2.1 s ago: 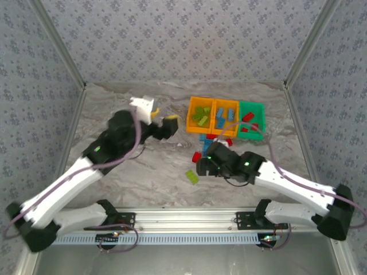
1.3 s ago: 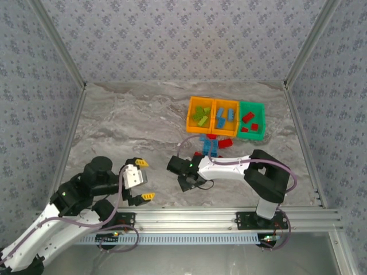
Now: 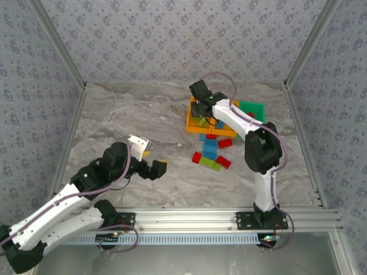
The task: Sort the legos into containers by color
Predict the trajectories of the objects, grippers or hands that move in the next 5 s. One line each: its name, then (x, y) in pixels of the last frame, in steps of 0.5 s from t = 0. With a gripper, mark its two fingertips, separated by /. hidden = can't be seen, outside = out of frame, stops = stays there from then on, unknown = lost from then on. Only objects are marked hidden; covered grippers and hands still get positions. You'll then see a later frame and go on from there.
red brick: (197, 157) (197, 157) hidden (197, 159) hidden hidden (246, 119) hidden (247, 122) stops
robot's left gripper: (150, 152)/(167, 162) (150, 154)/(166, 167) (158, 161)/(167, 182) (157, 162)/(165, 184) (157, 163)/(165, 184) (157, 163)/(165, 185) (156, 162)/(165, 183) (151, 152)/(168, 163) (189, 142)/(209, 146) (202, 145)/(217, 147) (203, 148)/(215, 149)
robot's right gripper: (196, 111)/(205, 110) (195, 128)/(209, 126) (189, 163)/(201, 156) (190, 161)/(201, 152) (194, 159)/(199, 155) (209, 132)/(215, 130) (247, 116)/(256, 119) (246, 113)/(260, 118) (227, 166)/(246, 168) (233, 170)/(253, 173) (236, 171)/(256, 175)

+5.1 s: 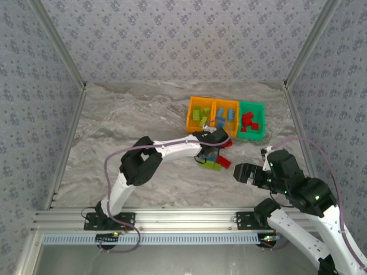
red brick: (225, 143) (225, 143) (225, 143) (225, 143) (225, 143) (225, 143) (225, 144) (226, 143) hidden (251, 116) (251, 116)
robot's left gripper: (201, 149)/(213, 150) (212, 113)/(225, 115) (219, 103)/(231, 107) (207, 104)/(222, 109) (176, 130)/(187, 153) (178, 149)/(180, 174) (178, 149)/(180, 174) (179, 151)/(180, 177) (181, 149)/(183, 174) (180, 148)/(182, 174) (186, 138)/(196, 158)
robot's right gripper: (236, 170)/(256, 175) (237, 166)/(256, 172) (238, 164)/(258, 170) (229, 160)/(251, 165) (220, 150)/(241, 149) (218, 143)/(234, 140) (219, 148)/(235, 146) (220, 145)/(232, 144) (249, 119)/(261, 122) (247, 108)/(263, 114) (237, 131)/(257, 137)

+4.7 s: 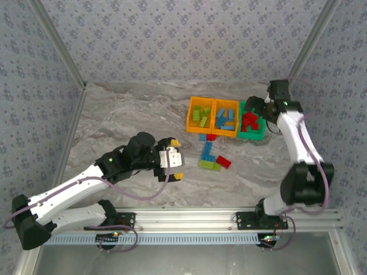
blue brick: (207, 148) hidden (207, 148) (207, 149) (215, 136) (223, 122) (227, 114) (227, 114) (227, 114) (227, 114) hidden
robot's left gripper: (179, 147)/(182, 172) (198, 130)/(214, 142) (200, 142)/(215, 146) (205, 146)/(209, 147) (220, 122)/(225, 124) (222, 104)/(233, 108) (198, 108)/(212, 117) (170, 148)/(173, 173) (175, 160)/(171, 184) stops
robot's right gripper: (249, 107)/(268, 115) (233, 160)/(252, 164) (233, 172)/(251, 179) (232, 172)/(251, 179) (236, 164)/(254, 171) (238, 161)/(256, 169) (221, 163)/(240, 169) (201, 165)/(222, 168) (198, 163)/(216, 166) (201, 163)/(213, 165) (206, 137)/(218, 141)

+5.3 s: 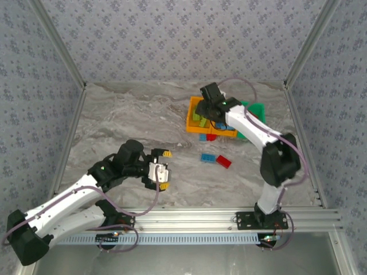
red brick: (223, 162) (223, 162) (223, 162) (223, 162) (223, 162) (237, 144) (247, 128) (249, 119) stops
blue brick: (208, 158) (208, 158) (208, 158) (208, 158) (197, 161) (194, 162) (194, 162) (194, 162) (194, 162) hidden hidden
robot's left gripper: (171, 158)/(169, 182) (171, 156)/(169, 180) (173, 159)/(170, 183) (175, 163)/(170, 187) (174, 164)/(170, 188) (174, 164)/(170, 188) (174, 164)/(170, 188) (175, 156)/(174, 181) (191, 142)/(198, 161) (197, 160)/(198, 179) (197, 159)/(197, 173)
robot's right gripper: (201, 110)/(212, 114) (194, 98)/(209, 103) (222, 148)/(242, 155) (219, 156)/(236, 167) (219, 156)/(231, 163) (225, 150)/(235, 157) (255, 106)/(264, 116) (252, 109)/(266, 123) (219, 163)/(238, 166) (228, 165)/(250, 169) (227, 166)/(248, 171)

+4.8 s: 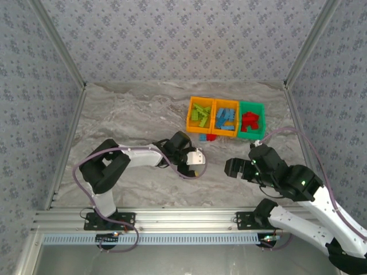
blue brick: hidden (196, 162) (198, 159) (198, 159) (199, 159) (200, 159) hidden (226, 121) stops
robot's left gripper: (197, 159)/(197, 174) (196, 160)/(197, 170) (204, 151)/(205, 157) (218, 126)/(222, 138) (201, 146)/(204, 160) (200, 158)/(201, 163) (206, 152)/(207, 156) (228, 109)/(230, 113) (215, 108)/(220, 116) (163, 128)/(173, 152) (162, 141)/(169, 164)
robot's right gripper: (228, 166)/(249, 171) (226, 167)/(248, 171) (227, 166)/(248, 171) (234, 165)/(254, 171) (232, 165)/(253, 172) (233, 165)/(253, 172) (231, 165)/(251, 171) (230, 165)/(251, 171) (226, 162)/(247, 167) (207, 142)/(226, 146) (206, 136)/(219, 138)

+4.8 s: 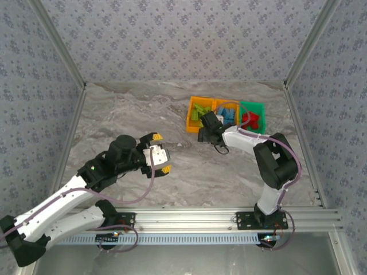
small red brick: hidden hidden hidden (216, 143) (216, 146) (216, 150) (222, 146) (230, 139) (246, 122) (254, 115) (255, 115)
robot's left gripper: (162, 140)/(169, 164) (162, 141)/(169, 165) (162, 142)/(169, 166) (162, 142)/(169, 166) (163, 144)/(169, 167) (164, 144)/(169, 168) (164, 145)/(169, 168) (164, 145)/(169, 169) (163, 143)/(170, 165) (153, 127)/(169, 131) (188, 136)/(204, 134)
robot's right gripper: (204, 136)/(219, 138) (208, 136)/(217, 137) (209, 142)/(217, 143) (212, 138)/(220, 139) (208, 123)/(225, 126) (209, 145)/(225, 150) (215, 146)/(224, 151) (234, 129)/(243, 136) (247, 102)/(262, 112) (238, 122)/(257, 131) (221, 165)/(240, 168)

